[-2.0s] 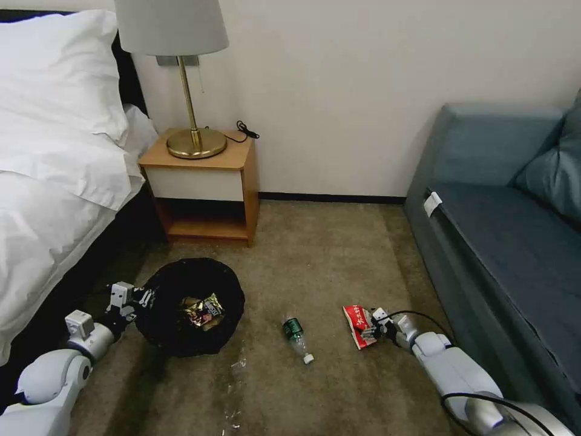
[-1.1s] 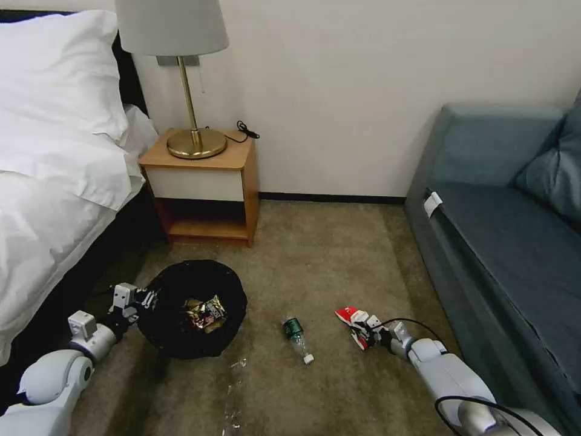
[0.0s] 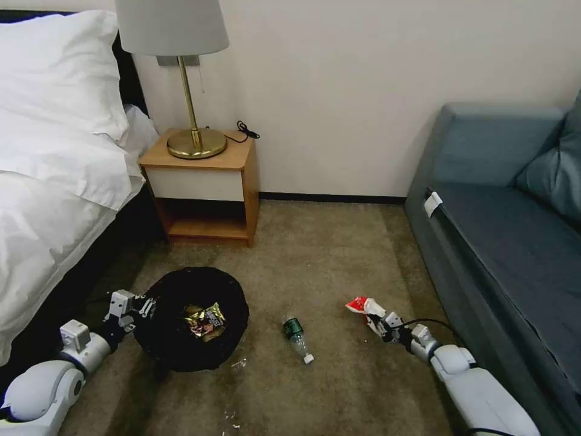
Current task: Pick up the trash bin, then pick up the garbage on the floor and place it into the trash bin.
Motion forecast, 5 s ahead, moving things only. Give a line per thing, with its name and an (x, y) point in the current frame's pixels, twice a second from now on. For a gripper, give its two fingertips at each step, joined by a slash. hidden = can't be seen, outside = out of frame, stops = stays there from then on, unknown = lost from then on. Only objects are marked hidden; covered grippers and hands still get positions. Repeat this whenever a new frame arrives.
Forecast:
trash bin with black liner: (192, 319) (208, 313) (211, 311) (215, 306) (219, 300) (222, 294) (218, 294) (204, 296) (196, 297) (192, 300) (195, 303)
red and white wrapper: (369, 314) (365, 279) (310, 262) (275, 264) (248, 270) (221, 275) (213, 307) (201, 308) (192, 308) (188, 311) (192, 313)
robot's left gripper: (163, 288)/(164, 288) (181, 281)/(182, 281) (181, 280)/(182, 281) (188, 278)/(189, 278) (185, 273)/(187, 274) (193, 266)/(194, 267) (190, 266)/(191, 267) (175, 269)/(177, 269) (165, 271)/(166, 271) (160, 274)/(162, 275) (168, 274)/(169, 274)
robot's right gripper: (369, 316)/(369, 316) (363, 282)/(363, 282) (303, 268)/(303, 268) (265, 277)/(264, 277) (232, 276)/(232, 276) (227, 278)/(223, 283) (237, 262)/(219, 281) (301, 252)/(276, 268) (312, 317)/(290, 336) (303, 325)/(282, 345) (300, 326)/(280, 346)

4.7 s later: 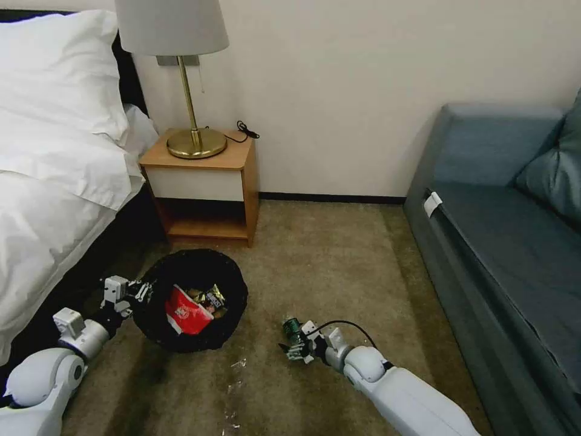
trash bin with black liner: (191, 301) (198, 304) (204, 307) (206, 307) (208, 309) (209, 311) (214, 313) (220, 308) (226, 296) (233, 292) (234, 292)
red and white wrapper: (187, 312) (195, 314) (200, 316) (202, 316) (204, 317) (206, 320) (210, 322) (216, 318) (223, 309) (230, 306) (231, 307)
plastic bottle with green label: (296, 337) (296, 337) (296, 337) (298, 336) (300, 333) (304, 316) (319, 280) (344, 243) (313, 247) (259, 268) (236, 285)
robot's left gripper: (159, 272)/(161, 272) (172, 276)/(173, 276) (174, 279)/(175, 279) (177, 278)/(179, 278) (177, 278)/(178, 279) (181, 283)/(183, 283) (183, 284)/(185, 285) (191, 280)/(192, 281) (188, 278)/(189, 278) (198, 271)/(199, 271) (205, 273)/(207, 273)
robot's right gripper: (301, 325)/(280, 346) (309, 328)/(288, 347) (306, 318)/(285, 334) (310, 321)/(290, 339) (305, 330)/(292, 342) (302, 329)/(297, 334) (312, 284)/(306, 288) (352, 239)/(346, 244) (313, 246)/(307, 253) (261, 278)/(255, 286) (218, 284)/(213, 292)

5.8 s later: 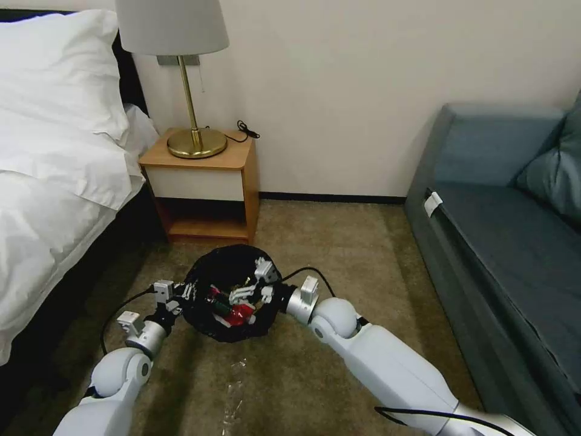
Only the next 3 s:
trash bin with black liner: (232, 292) (211, 276) (203, 281) (201, 296) (196, 299) stops
red and white wrapper: (231, 307) (214, 296) (202, 302) hidden hidden hidden hidden
plastic bottle with green label: (227, 308) (211, 296) (201, 302) hidden hidden hidden hidden
robot's left gripper: (199, 273)/(200, 273) (177, 270)/(178, 269) (167, 275)/(169, 274) (160, 287)/(170, 282) (144, 298)/(171, 286) (115, 296)/(152, 286) (115, 282)/(156, 283)
robot's right gripper: (237, 258)/(214, 285) (296, 207)/(271, 226) (325, 225)/(302, 244) (323, 236)/(300, 255) (326, 237)/(302, 256) (334, 233)/(308, 249) (369, 233)/(339, 240)

